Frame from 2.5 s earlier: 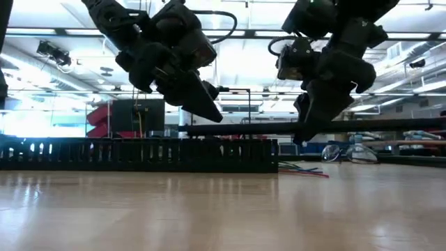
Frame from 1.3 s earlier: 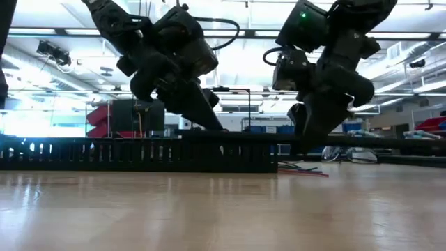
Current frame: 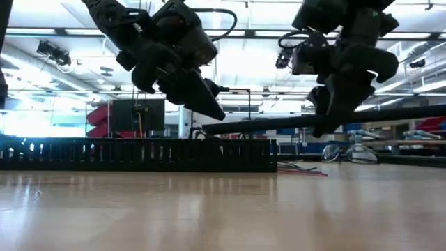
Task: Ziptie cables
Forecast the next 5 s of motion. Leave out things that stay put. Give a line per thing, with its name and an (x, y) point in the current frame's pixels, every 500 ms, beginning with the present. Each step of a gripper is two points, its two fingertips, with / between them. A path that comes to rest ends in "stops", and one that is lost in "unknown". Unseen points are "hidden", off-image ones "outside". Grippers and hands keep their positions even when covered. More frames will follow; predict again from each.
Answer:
long black duct cover: (333, 119) (338, 129) (336, 133) (333, 136) (325, 134) (314, 123) (319, 129) (324, 135) stops
left gripper: (222, 119)/(224, 116) (224, 118)/(227, 114) (226, 116)/(229, 113) (226, 116)/(229, 113) (226, 116)/(229, 113) (226, 116)/(229, 113) (226, 117)/(229, 113) (226, 117)/(229, 114) (226, 118)/(228, 114) (222, 119)/(225, 115) (221, 129)/(222, 123)
right gripper: (323, 134)/(315, 136) (331, 143)/(321, 144) (332, 147)/(321, 149) (330, 150)/(318, 152) (320, 148)/(309, 150) (307, 137)/(300, 139) (310, 144)/(303, 145) (314, 150)/(306, 151) stops

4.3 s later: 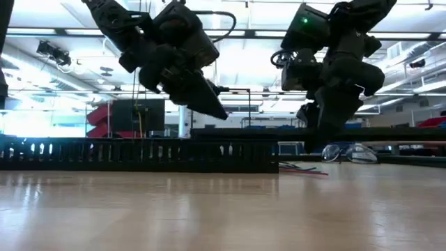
long black duct cover: (325, 134) (325, 134) (326, 134) (326, 134) (326, 136) (325, 140) (321, 142) (316, 144) stops
black slotted cable duct: (138, 155) (138, 155) (139, 155) (142, 155) (149, 155) (161, 155) (165, 155) stops
bundle of coloured wires: (174, 163) (174, 163) (175, 163) (177, 163) (182, 163) (191, 163) (194, 163) stops
left gripper: (225, 119)/(227, 116) (217, 118)/(221, 113) (226, 145)/(225, 138) (232, 162)/(228, 153) (233, 162)/(230, 154) (234, 161)/(232, 154) (235, 160)/(233, 153) (237, 159)/(235, 153) (224, 123)/(224, 118) (211, 87)/(214, 83) (216, 94)/(219, 91)
right gripper: (314, 151)/(307, 152) (313, 151)/(306, 152) (313, 150)/(306, 152) (314, 151)/(308, 152) (315, 155)/(309, 155) (314, 159)/(309, 158) (312, 160)/(308, 158) (309, 160)/(305, 158) (308, 161)/(304, 158) stops

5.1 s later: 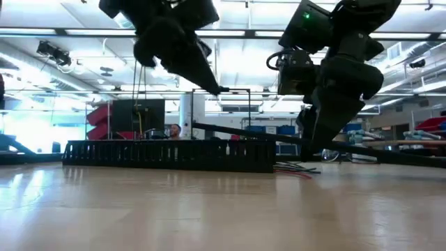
long black duct cover: (316, 144) (316, 146) (315, 146) (314, 153) (310, 153) (323, 140) (339, 114) (341, 115) (337, 126) (334, 158) (334, 172)
left gripper: (217, 96)/(220, 92) (220, 107)/(223, 104) (220, 108)/(222, 105) (220, 108)/(222, 105) (215, 115)/(217, 112) (206, 108)/(209, 104) (192, 84)/(194, 80) (198, 64)/(198, 61) (205, 65)/(205, 61) (206, 76)/(206, 72) (206, 78)/(207, 75)
right gripper: (306, 162)/(302, 158) (313, 162)/(304, 160) (311, 162)/(302, 160) (309, 167)/(305, 161) (309, 165)/(305, 160) (317, 151)/(313, 146) (333, 122)/(329, 116) (328, 118)/(327, 112) (331, 126)/(330, 120) (322, 138)/(318, 140) (287, 108)/(278, 131)

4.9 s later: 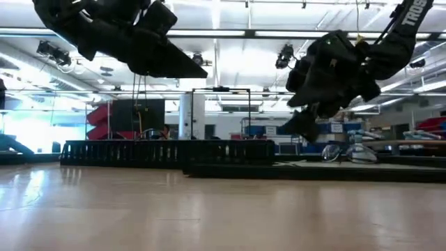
long black duct cover: (334, 172) (334, 172) (334, 172) (334, 172) (334, 172) (333, 174) (328, 107) (325, 110) (281, 91) (254, 84) (249, 87)
left gripper: (206, 77)/(207, 74) (204, 81)/(205, 78) (201, 85)/(202, 82) (198, 93)/(199, 90) (195, 112)/(197, 108) (194, 118)/(197, 114) (190, 89)/(190, 84) (181, 80)/(181, 76) (191, 64)/(190, 54) (210, 60)/(209, 45) (219, 58)/(218, 49)
right gripper: (289, 105)/(279, 130) (282, 119)/(276, 133) (276, 134)/(273, 136) (286, 151)/(285, 148) (305, 163)/(304, 159) (301, 172)/(302, 167) (318, 109)/(319, 103) (289, 95)/(290, 89) (261, 78)/(263, 72) (244, 70)/(249, 60) (236, 56)/(249, 38)

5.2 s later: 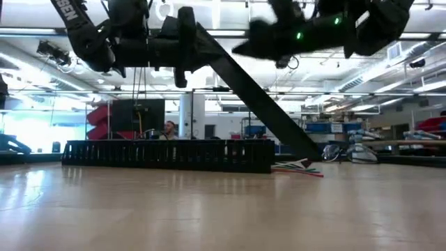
long black duct cover: (247, 89) (248, 69) (249, 50) (247, 51) (245, 54) (246, 54) (246, 54) (247, 55) (246, 59) (242, 62) (242, 68)
left gripper: (223, 57)/(222, 51) (219, 40)/(218, 33) (215, 22)/(213, 14) (217, 22)/(215, 14) (216, 24)/(214, 16) (216, 24)/(214, 16) (216, 24)/(214, 16) (216, 25)/(215, 15) (217, 29)/(220, 11) (208, 35)/(215, 5) (195, 35)/(197, 1)
right gripper: (233, 50)/(249, 30) (247, 37)/(259, 43) (262, 24)/(269, 55) (248, 22)/(257, 74) (234, 11)/(239, 76) (232, 7)/(236, 71) (230, 7)/(236, 72) (228, 8)/(236, 72) (226, 13)/(237, 72) (227, 15)/(239, 69) (228, 18)/(243, 67)

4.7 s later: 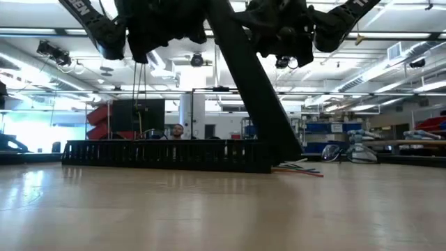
long black duct cover: (241, 63) (243, 71) (251, 130) (252, 169) (249, 171) (237, 171) (226, 171) (224, 171) (225, 171) (226, 171) (232, 163)
left gripper: (203, 39)/(210, 2) (189, 33)/(189, 1) (182, 38)/(183, 3) (172, 68)/(180, 34) (163, 90)/(180, 70) (167, 105)/(177, 98) (173, 109)/(176, 106) stops
right gripper: (227, 17)/(240, 68) (229, 19)/(245, 65) (235, 54)/(258, 83) (271, 103)/(280, 93) (311, 137)/(305, 123) (310, 162)/(302, 158) (298, 172)/(290, 167) (300, 174)/(290, 167) (307, 177)/(294, 167) (306, 177)/(296, 167) (309, 168)/(301, 161)

